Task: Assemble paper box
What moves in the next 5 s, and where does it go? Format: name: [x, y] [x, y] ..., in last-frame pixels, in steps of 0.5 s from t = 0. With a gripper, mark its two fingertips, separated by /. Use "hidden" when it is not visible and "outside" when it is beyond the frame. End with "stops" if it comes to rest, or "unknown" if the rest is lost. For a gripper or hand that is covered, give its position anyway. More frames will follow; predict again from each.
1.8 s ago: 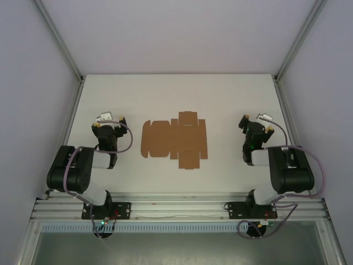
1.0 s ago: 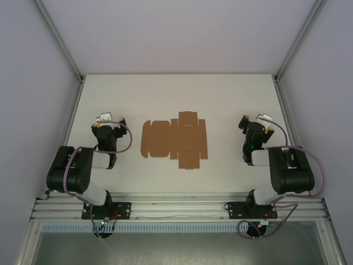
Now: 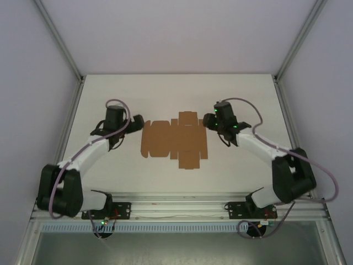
brown cardboard box blank: [176, 140] [176, 139] [176, 136] [184, 129] [183, 131] [184, 105] [187, 105] [190, 104] [190, 118] [186, 137] [182, 140]
robot's left gripper: [124, 124]/[142, 120] [136, 141]/[152, 137] [146, 136]/[157, 131] [163, 127]/[168, 124] [165, 128]/[165, 128] [163, 112]/[164, 112] [159, 114]/[159, 114] [159, 111]/[160, 112] [134, 127]/[152, 123] [141, 120]/[158, 117] [165, 106]/[178, 103]
robot's right gripper: [204, 118]/[211, 118] [199, 131]/[199, 131] [199, 129]/[199, 129] [203, 126]/[203, 126] [201, 129]/[206, 130] [214, 115]/[227, 115] [216, 112]/[221, 110] [219, 109]/[219, 109] [214, 117]/[214, 117] [201, 116]/[201, 115] [190, 115]/[190, 114]

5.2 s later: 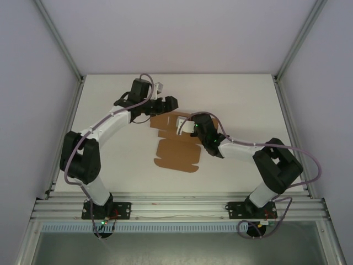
robot's left gripper: [168, 109]/[180, 106] [171, 113]/[181, 111] [168, 113]/[180, 112] [169, 115]/[179, 114] [175, 116]/[181, 114] [176, 115]/[179, 114] [151, 121]/[167, 120] [130, 135]/[145, 129] [144, 131]/[155, 127] [154, 130]/[163, 128] [164, 128]/[167, 128]

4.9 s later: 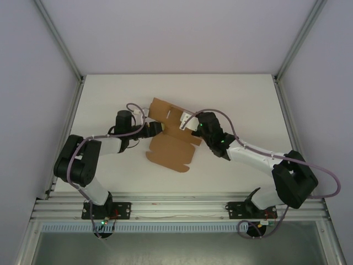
brown cardboard box blank: [177, 134] [177, 135] [177, 137] [174, 135] [173, 135] [176, 136] [178, 136] [179, 136] [179, 142] [181, 144] [182, 143]
robot's left gripper: [161, 128]/[166, 128] [167, 129]/[169, 128] [167, 129]/[171, 130] [150, 121]/[162, 122] [147, 131]/[157, 131] [162, 133]/[166, 134] [166, 133]/[168, 134] [167, 131]/[168, 131] [165, 136]/[166, 136] [168, 138]/[168, 138] [154, 134]/[166, 129]
robot's right gripper: [192, 114]/[192, 114] [191, 115]/[191, 115] [191, 115]/[191, 115] [190, 115]/[190, 115] [190, 115]/[190, 115] [190, 116]/[190, 116] [191, 116]/[191, 116] [189, 120]/[189, 120] [185, 130]/[185, 129] [185, 131]/[185, 131] [191, 126]/[191, 126]

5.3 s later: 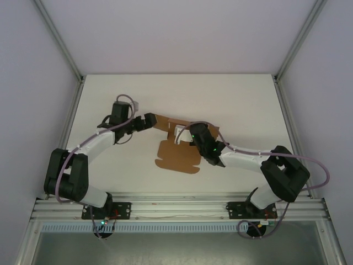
brown cardboard box blank: [183, 142] [182, 143] [182, 144] [185, 143] [185, 140] [186, 142] [186, 146] [185, 146] [186, 147] stops
robot's left gripper: [142, 124]/[157, 120] [148, 105]/[159, 114] [161, 118]/[165, 123] [163, 123]/[164, 124] [165, 120]/[166, 120] [169, 124]/[169, 124] [166, 127]/[173, 127] [131, 111]/[149, 107] [158, 122]/[166, 122] [166, 134]/[171, 135] [167, 138]/[173, 141]
robot's right gripper: [189, 123]/[189, 123] [188, 123]/[188, 123] [188, 123]/[188, 123] [189, 123]/[189, 123] [190, 121]/[190, 120] [191, 124]/[191, 124] [194, 128]/[194, 127] [194, 127]/[194, 127] [194, 128]/[194, 127] [193, 127]/[193, 127] [190, 131]/[190, 131]

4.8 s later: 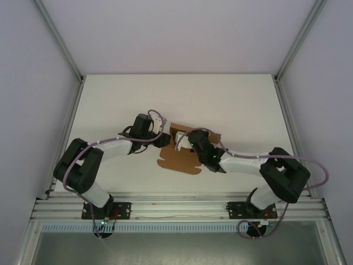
brown cardboard box blank: [186, 147] [188, 152] [190, 151] [192, 150] [192, 146] [190, 144] [190, 143] [191, 141] [196, 140] [197, 137] [190, 133]
robot's left gripper: [167, 136]/[173, 139] [167, 139]/[173, 142] [171, 141]/[178, 146] [178, 135]/[184, 140] [185, 132]/[186, 132] [186, 128]/[186, 128] [185, 127]/[187, 128] [189, 124]/[193, 127] [195, 123]/[195, 123] [188, 125]/[188, 125] [178, 119]/[179, 119]
robot's right gripper: [191, 130]/[191, 130] [193, 136]/[193, 135] [196, 138]/[196, 137] [198, 135]/[198, 135] [200, 133]/[200, 133] [201, 132]/[201, 131] [201, 131]/[201, 131] [201, 131]/[201, 131] [202, 131]/[202, 130] [205, 129]/[217, 111] [210, 124]/[224, 111]

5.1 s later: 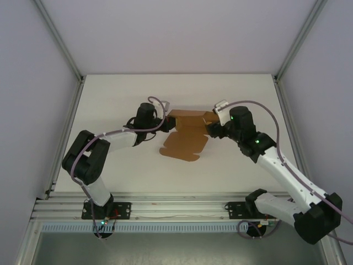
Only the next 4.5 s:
brown cardboard box blank: [189, 132] [185, 133] [184, 133] [182, 138] [182, 138] [182, 138] [182, 140] [182, 139] [181, 137] [181, 134]
robot's left gripper: [178, 121]/[179, 121] [176, 122]/[176, 122] [174, 123]/[174, 123] [173, 131]/[176, 131] [174, 131]/[174, 131] [169, 128]/[176, 129] [171, 127]/[177, 129] [172, 130]/[173, 130] [168, 122]/[169, 122] [166, 122]/[167, 122]
robot's right gripper: [206, 123]/[219, 111] [205, 120]/[205, 120] [203, 122]/[203, 121] [200, 128]/[200, 128] [199, 129]/[200, 129] [200, 129]/[200, 128] [200, 130]/[200, 129] [200, 130]/[201, 129] [201, 125]/[219, 112] [200, 107]/[219, 97]

